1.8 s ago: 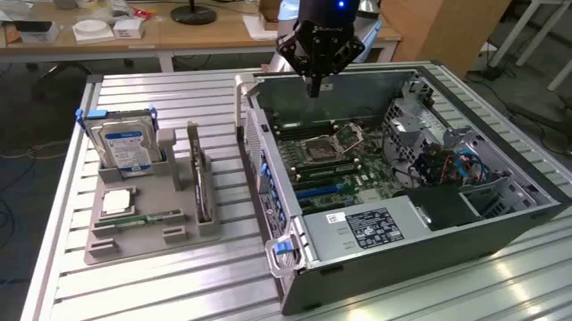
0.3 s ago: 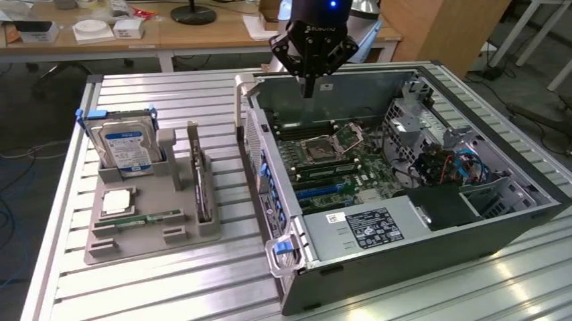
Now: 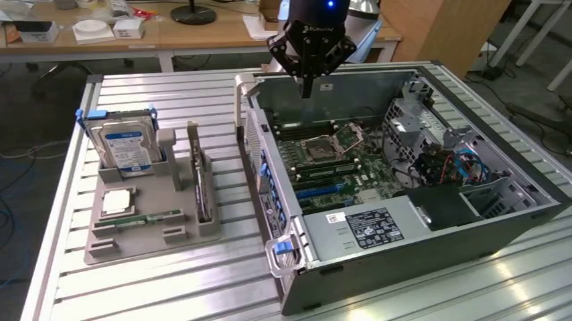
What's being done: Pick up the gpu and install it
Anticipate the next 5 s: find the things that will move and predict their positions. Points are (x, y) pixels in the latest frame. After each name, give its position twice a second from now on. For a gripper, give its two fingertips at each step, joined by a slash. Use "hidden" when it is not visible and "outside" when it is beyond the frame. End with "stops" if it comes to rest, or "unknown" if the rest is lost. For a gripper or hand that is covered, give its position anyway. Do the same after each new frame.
robot gripper: (304, 97)/(308, 97) (302, 97)/(306, 97) (300, 98)/(305, 98) (299, 98)/(303, 98) (297, 98)/(302, 98) (296, 98)/(301, 98) (295, 98)/(300, 98) stops

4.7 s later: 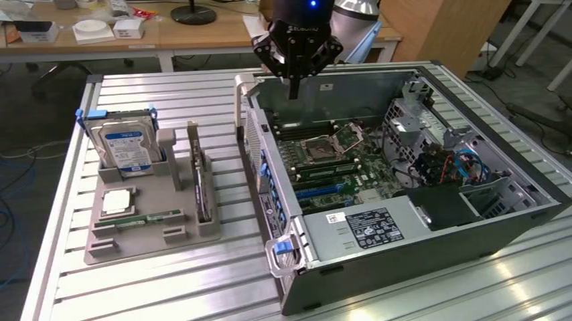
robot gripper: (291, 99)/(296, 99) (290, 99)/(295, 99) (289, 99)/(294, 99) (288, 99)/(292, 99) (287, 99)/(291, 99) (285, 99)/(290, 99) (284, 99)/(289, 99) (283, 99)/(287, 99) stops

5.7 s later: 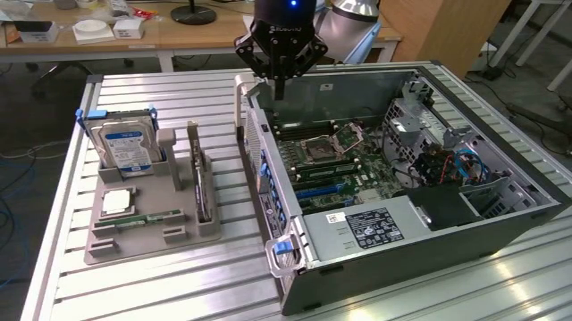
robot gripper: (277, 100)/(282, 100) (276, 100)/(280, 100) (274, 100)/(279, 100) (273, 100)/(277, 100) (271, 100)/(276, 100) (270, 100)/(274, 100) (268, 101)/(273, 101) (267, 101)/(271, 101) (264, 101)/(269, 101) (262, 101)/(266, 101) (260, 101)/(264, 101)

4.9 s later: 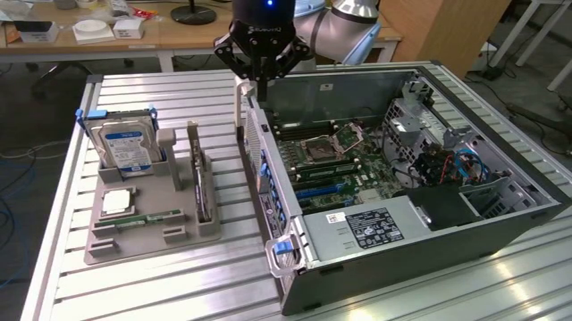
robot gripper: (260, 101)/(265, 101) (258, 101)/(262, 101) (256, 102)/(260, 102) (254, 102)/(259, 102) (253, 102)/(257, 102) (251, 102)/(255, 102) (249, 102)/(253, 102) (247, 102)/(252, 102) stops

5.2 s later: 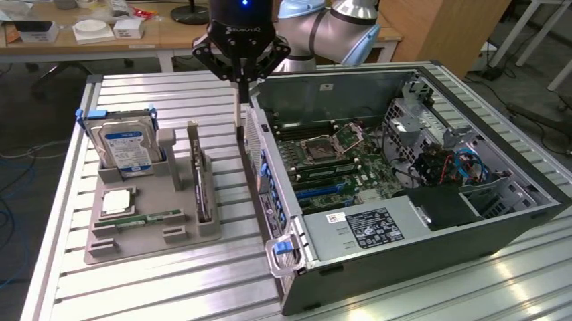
robot gripper: (242, 103)/(247, 103) (240, 103)/(244, 103) (238, 103)/(242, 103) (236, 103)/(240, 103) (233, 103)/(238, 103) (231, 103)/(236, 103) (229, 103)/(234, 103) (226, 104)/(231, 104) (223, 104)/(228, 104) (220, 104)/(225, 104) (217, 104)/(222, 104)

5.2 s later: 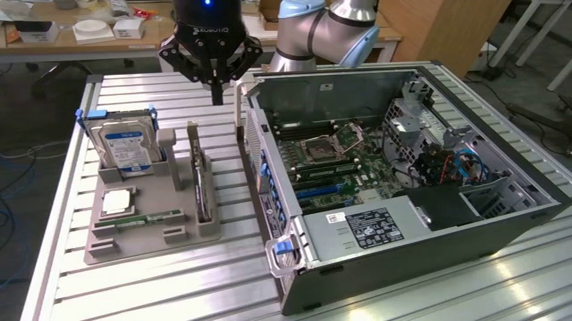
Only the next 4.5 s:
robot gripper: (215, 104)/(221, 104) (212, 104)/(217, 104) (209, 105)/(215, 105) (207, 105)/(212, 105) (204, 105)/(209, 105) (201, 106)/(206, 106) (198, 106)/(203, 106) (195, 106)/(200, 106) (191, 106)/(197, 106) (188, 107)/(193, 107)

